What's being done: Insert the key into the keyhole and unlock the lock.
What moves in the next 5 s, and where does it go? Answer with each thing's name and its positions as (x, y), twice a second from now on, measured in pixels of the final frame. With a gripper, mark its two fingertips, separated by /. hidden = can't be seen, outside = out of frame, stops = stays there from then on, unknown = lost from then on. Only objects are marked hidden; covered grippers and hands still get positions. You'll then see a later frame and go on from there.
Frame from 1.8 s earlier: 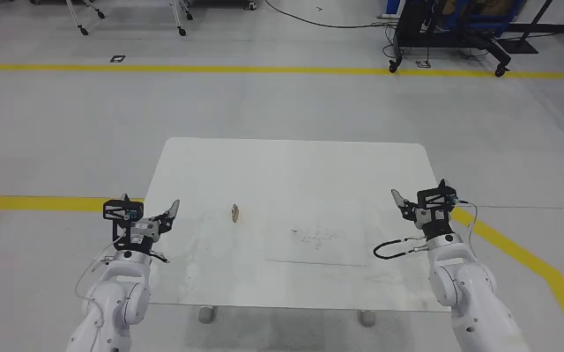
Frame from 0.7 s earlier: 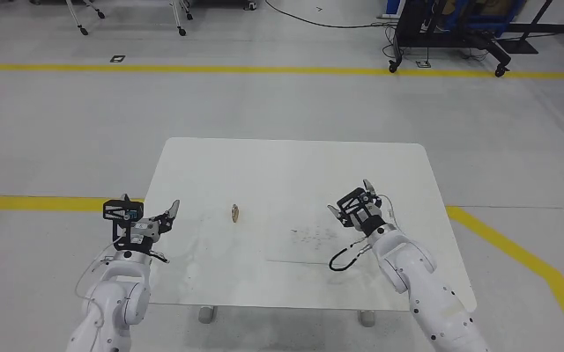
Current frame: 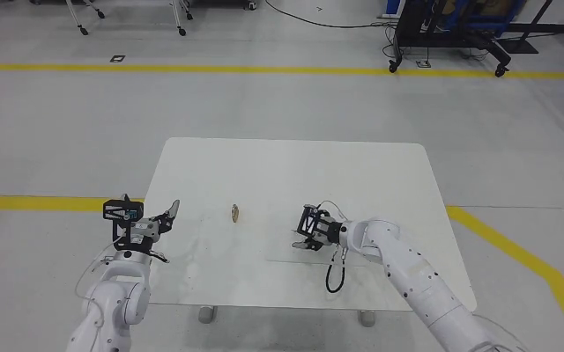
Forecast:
small silver key: (294, 231) hidden hidden hidden hidden hidden hidden hidden (310, 202) (310, 202) (303, 201)
robot's left gripper: (125, 196)/(182, 202) (125, 196)/(182, 202) (125, 196)/(182, 202) (125, 196)/(182, 202) (188, 195)/(233, 223) (237, 204)/(270, 240) (251, 202)/(282, 237) (252, 201)/(283, 236) (227, 185)/(268, 214) (224, 186)/(265, 213) (260, 198)/(259, 193)
robot's right gripper: (293, 248)/(307, 206) (290, 233)/(293, 224) (291, 226)/(291, 225) (291, 223)/(291, 222) (291, 223)/(291, 222) (291, 223)/(292, 222) (291, 223)/(291, 222) (291, 223)/(291, 222) (303, 204)/(303, 203) (309, 199)/(309, 198) (306, 193)/(306, 192)

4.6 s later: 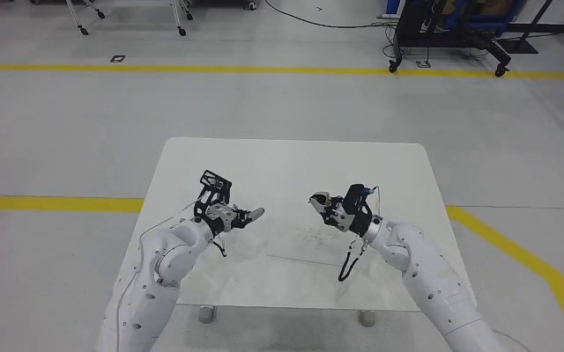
small silver key: (310, 202) (301, 201) (291, 200) (283, 200) (281, 202) (280, 202) (281, 205) (283, 211) (285, 217) stops
robot's left gripper: (228, 191)/(265, 212) (261, 198)/(259, 194) (268, 204)/(269, 205) (278, 205)/(280, 205) (280, 204)/(281, 204) (281, 203)/(281, 203) (280, 202)/(281, 202) (279, 201)/(279, 201) (282, 216)/(282, 216) stops
robot's right gripper: (309, 198)/(309, 198) (306, 192)/(306, 192) (294, 197)/(295, 197) (286, 194)/(286, 194) (280, 197)/(280, 197) (280, 198)/(280, 198) (293, 201)/(281, 197) (298, 200)/(284, 196) (300, 213)/(294, 213) (288, 220)/(287, 221) (290, 218)/(290, 218)

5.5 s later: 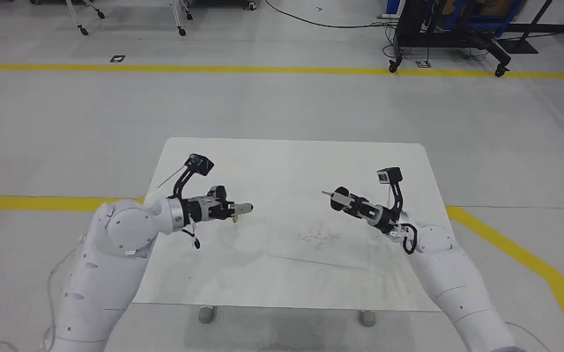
brass padlock: (235, 213) (235, 213) (235, 213) (235, 213) (235, 213) (235, 213) (235, 213) (239, 214) (239, 216) (247, 202) (238, 194)
robot's left gripper: (225, 195)/(253, 208) (208, 194)/(246, 211) (221, 208)/(245, 219) (226, 208)/(243, 214) (236, 210)/(236, 210) (236, 210)/(237, 211) (236, 211)/(238, 211) (238, 210)/(239, 210) (236, 213)/(237, 213) (245, 199)/(246, 199) (235, 186)/(235, 186)

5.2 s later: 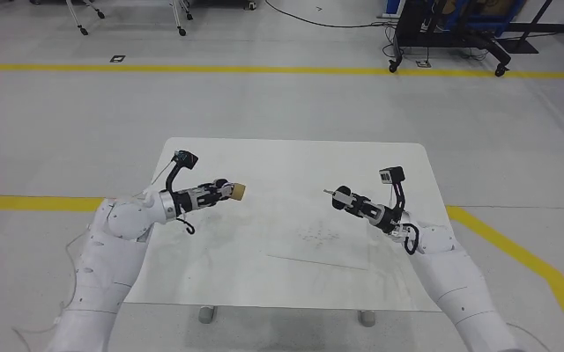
brass padlock: (234, 190) (245, 199) (256, 194) (257, 191) (257, 193) (256, 193) (256, 190) (259, 192) (265, 205) (261, 211) (255, 209)
small silver key: (330, 192) (308, 181) (289, 187) (263, 206) (259, 200) (258, 197) (256, 199) (264, 186) (271, 178) (271, 186) (270, 199)
robot's left gripper: (232, 188)/(233, 188) (245, 196)/(246, 196) (252, 191)/(252, 190) (255, 188)/(255, 187) (255, 191)/(254, 190) (255, 191)/(255, 191) (255, 190)/(254, 189) (257, 192)/(257, 192) (267, 208)/(267, 208) (263, 209)/(263, 209) (261, 205)/(261, 205)
robot's right gripper: (333, 193)/(333, 193) (308, 180)/(308, 180) (293, 187)/(293, 187) (263, 210)/(263, 210) (261, 202)/(261, 202) (262, 194)/(262, 194) (257, 200)/(257, 200) (268, 184)/(268, 184) (285, 170)/(285, 170) (274, 185)/(274, 184) (271, 201)/(271, 200)

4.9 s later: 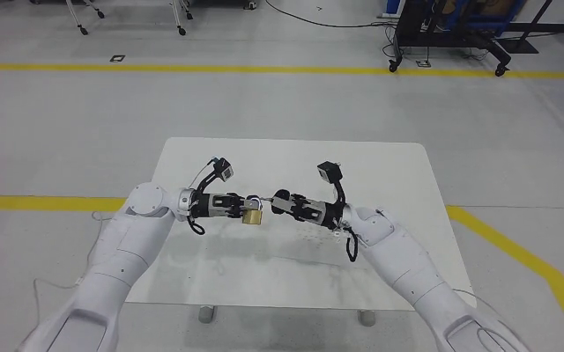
brass padlock: (253, 212) (261, 196) (270, 179) (273, 173) (271, 165) (272, 163) (276, 165) (278, 167) stops
small silver key: (267, 200) (280, 194) (293, 187) (298, 184) (292, 191) (290, 193) (287, 188) (286, 184) stops
robot's left gripper: (262, 206)/(262, 206) (258, 202)/(258, 202) (267, 171)/(267, 171) (279, 167)/(279, 166) (276, 159)/(276, 158) (273, 156)/(273, 155) (281, 159)/(281, 159) (282, 160)/(282, 160) (283, 162)/(283, 161) stops
robot's right gripper: (271, 200)/(271, 200) (275, 194)/(275, 194) (292, 182)/(292, 182) (302, 186)/(301, 186) (289, 198)/(289, 199) (292, 197)/(292, 197) (288, 190)/(288, 191) (291, 184)/(291, 185) stops

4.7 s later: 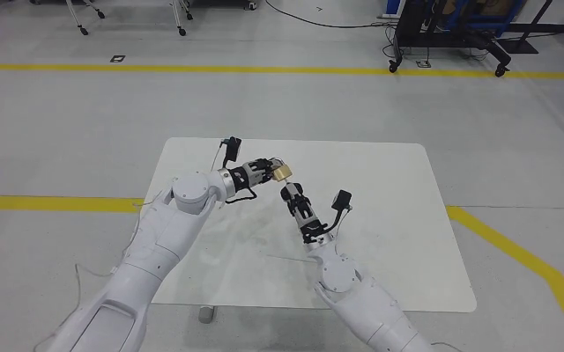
brass padlock: (280, 170) (282, 170) (284, 171) (284, 171) (284, 171) (284, 172) (284, 174) (284, 175) (285, 175) (284, 182) (293, 213)
small silver key: (286, 182) (289, 182) (291, 181) (291, 182) (291, 182) (291, 183) (290, 185) (290, 187) (293, 187) (288, 195) (301, 222)
robot's left gripper: (283, 163)/(283, 163) (285, 165)/(286, 165) (284, 164)/(284, 163) (285, 165)/(285, 164) (286, 164)/(286, 164) (287, 165)/(287, 165) (288, 165)/(288, 165) (288, 165)/(288, 165) (286, 165)/(287, 165) (285, 168)/(285, 168) (294, 208)/(295, 208)
robot's right gripper: (288, 182)/(288, 183) (290, 180)/(290, 180) (295, 178)/(292, 188) (292, 181)/(292, 181) (294, 179)/(292, 182) (293, 179)/(292, 182) (289, 184)/(288, 185) (289, 188)/(289, 188) (297, 180)/(291, 187) (330, 170)/(299, 196) (384, 172)/(344, 189)

